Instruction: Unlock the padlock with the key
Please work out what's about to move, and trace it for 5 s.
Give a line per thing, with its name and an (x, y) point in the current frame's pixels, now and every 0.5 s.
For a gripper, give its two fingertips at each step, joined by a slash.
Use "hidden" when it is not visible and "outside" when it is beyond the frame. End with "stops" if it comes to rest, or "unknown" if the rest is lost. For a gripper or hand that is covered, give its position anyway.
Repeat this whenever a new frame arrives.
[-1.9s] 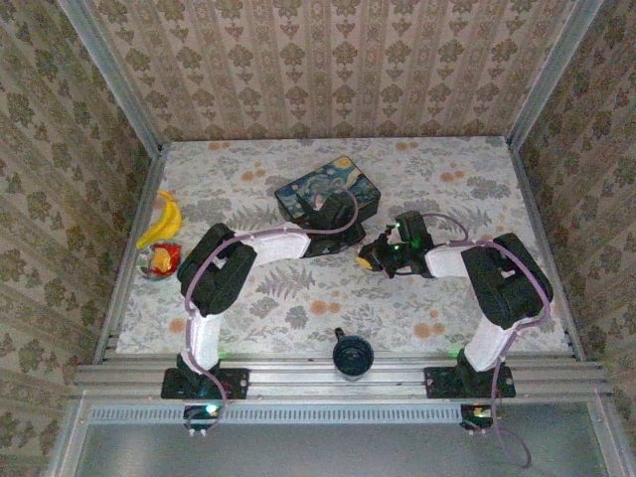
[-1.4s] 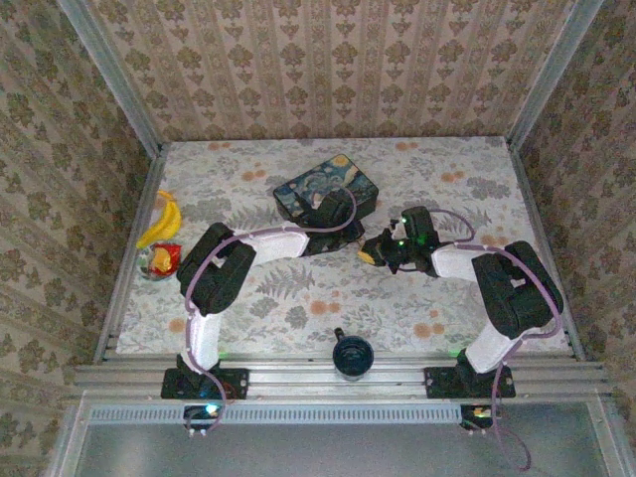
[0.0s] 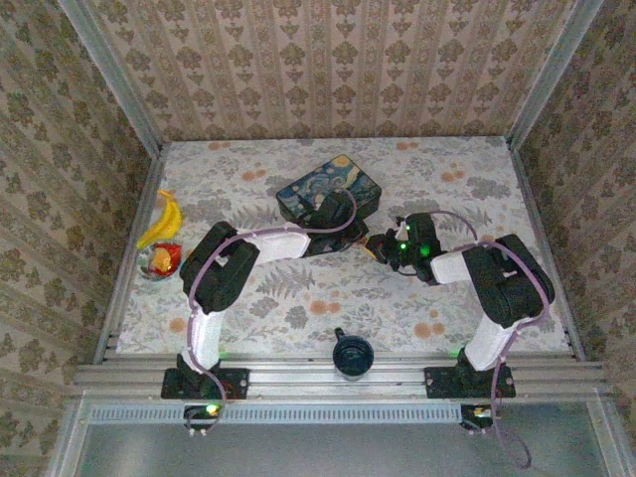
small silver key: (364, 245) (364, 245) (365, 246) (372, 251) (379, 256) (386, 260) (380, 244) (375, 227) (373, 221) stops
robot's left gripper: (359, 236)/(365, 231) (359, 236)/(364, 232) (358, 237)/(364, 233) (356, 237)/(362, 233) (356, 240)/(362, 236) (346, 244)/(367, 233) (335, 214)/(350, 207) (354, 211)/(363, 213) (364, 217)/(371, 222) (372, 219)/(376, 223) (373, 218)/(373, 218)
robot's right gripper: (363, 245)/(364, 246) (364, 248)/(364, 248) (365, 248)/(366, 249) (381, 255)/(382, 256) (388, 270)/(389, 270) (387, 262)/(388, 262) (380, 241)/(380, 241) (374, 224)/(375, 224) stops

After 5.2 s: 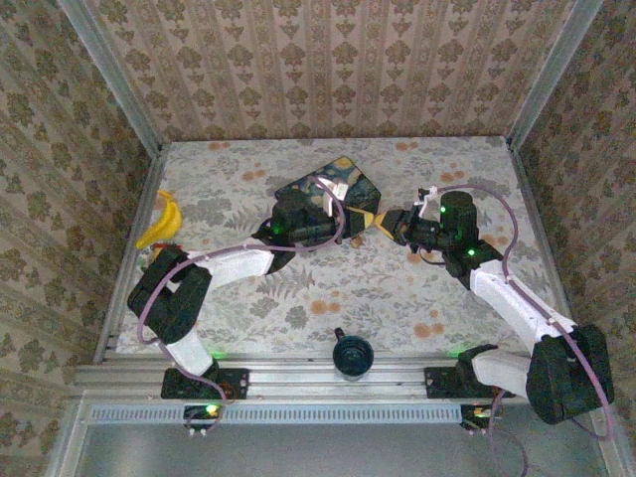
small silver key: (375, 220) (370, 215) (365, 238) (361, 243) (359, 246) (361, 246) (386, 240) (400, 255) (407, 254) stops
robot's left gripper: (373, 218)/(373, 218) (364, 217)/(364, 217) (359, 236)/(359, 236) (358, 248)/(358, 248) (358, 249)/(358, 249) (357, 236)/(357, 244) (330, 204)/(358, 212) (324, 241)/(356, 246) (334, 237)/(368, 237) (341, 236)/(371, 235) (334, 237)/(361, 233)
robot's right gripper: (376, 221)/(376, 221) (377, 223)/(384, 229) (377, 235)/(382, 233) (366, 247)/(370, 244) (362, 251)/(364, 249) (363, 250)/(363, 249) (389, 243)/(389, 243) (404, 259)/(404, 259) (412, 259)/(412, 259) stops

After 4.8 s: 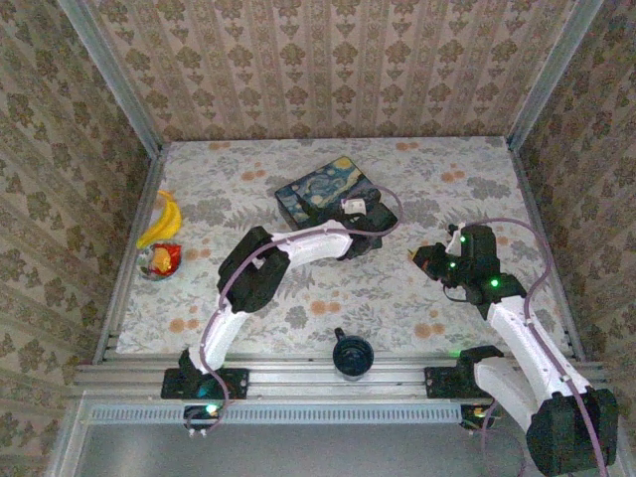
small silver key: (409, 251) (409, 249) (409, 249) (408, 249) (402, 253) (395, 259) (388, 265) (372, 260) (366, 254) (363, 250) (363, 249)
robot's left gripper: (339, 236)/(367, 233) (325, 239)/(349, 234) (324, 240)/(343, 236) (334, 238)/(345, 236) (334, 241)/(345, 238) (338, 240)/(347, 238) (345, 241)/(353, 238) (349, 244)/(356, 239) stops
robot's right gripper: (414, 256)/(414, 256) (413, 253)/(413, 254) (412, 252)/(412, 253) (412, 253)/(412, 253) (412, 253)/(412, 253) (410, 252)/(410, 252) (391, 268)/(391, 268) (373, 263)/(373, 263) (365, 254)/(366, 255) (365, 250)/(365, 251) (364, 249)/(365, 249)

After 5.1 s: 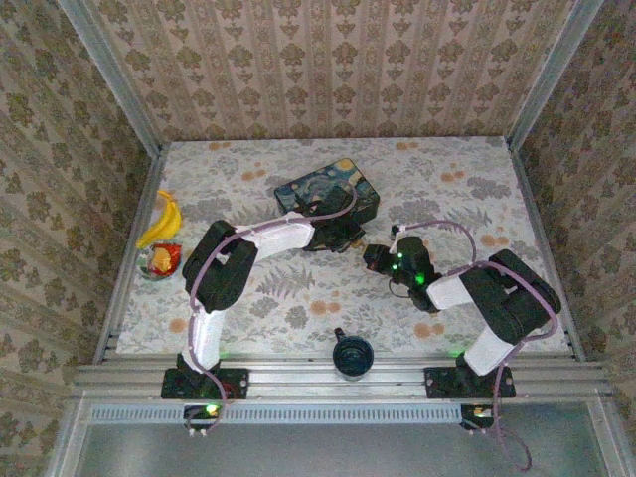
robot's right gripper: (365, 249)/(365, 250) (367, 250)/(367, 250) (366, 251)/(367, 252) (366, 251)/(366, 251) (365, 250)/(366, 251) (367, 248)/(367, 248) (367, 247)/(367, 247) (365, 245)/(365, 245) (363, 242)/(363, 242) (363, 237)/(364, 238) (363, 236)/(364, 236)

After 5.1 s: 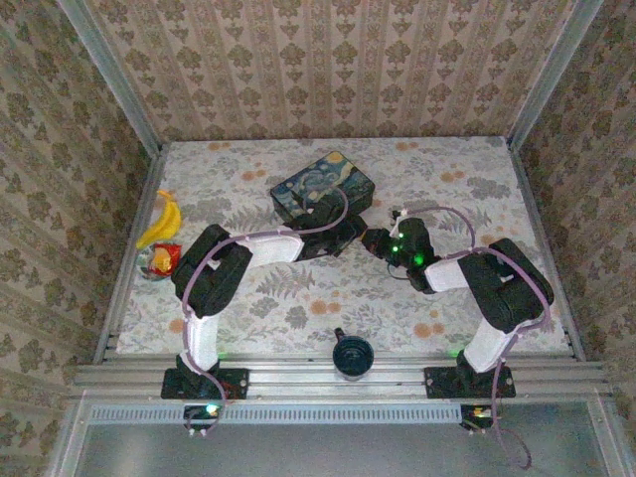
small brass padlock: (353, 231) (350, 228) (350, 226) (348, 225) (344, 229) (341, 237) (340, 237) (339, 237) (339, 237) hidden hidden
small silver key: (361, 236) (359, 233) (358, 230) (356, 229) (352, 234) (350, 245) hidden hidden hidden hidden hidden
robot's left gripper: (348, 241)/(363, 228) (352, 230)/(362, 220) (353, 225)/(355, 223) (351, 223)/(353, 221) (348, 229)/(349, 228) (344, 238)/(345, 237) stops
robot's right gripper: (363, 235)/(363, 235) (360, 233)/(360, 233) (360, 232)/(360, 233) (357, 229)/(358, 229) (359, 221)/(367, 226) (362, 248)/(368, 248) (347, 249)/(353, 247) (346, 251)/(354, 247) (346, 249)/(355, 245) (344, 245)/(354, 240) (345, 244)/(348, 242)

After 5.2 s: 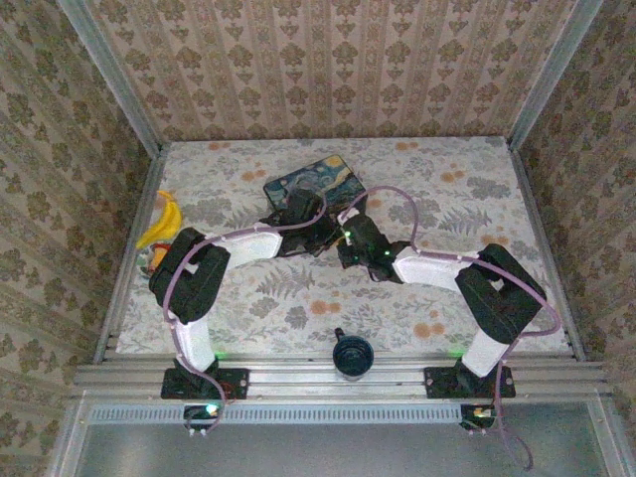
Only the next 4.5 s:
Starry Night tin box: (316, 198) (315, 196) (313, 195) (312, 194) (312, 194) (312, 194) (312, 194) (313, 195) (324, 200) (334, 206)
robot's left gripper: (341, 238)/(342, 237) (341, 235)/(342, 234) (341, 233)/(341, 232) (351, 248)/(362, 235) (326, 231)/(346, 208) (270, 210)/(298, 194) (259, 211)/(285, 193) (261, 210)/(285, 191) (267, 214)/(290, 195) (281, 220)/(308, 208)
robot's right gripper: (346, 243)/(347, 242) (348, 239)/(348, 239) (348, 236)/(348, 236) (355, 227)/(355, 228) (357, 231)/(359, 233) (344, 229)/(358, 229) (334, 236)/(355, 226) (338, 235)/(346, 231) (350, 246)/(356, 245) (348, 243)/(354, 244)

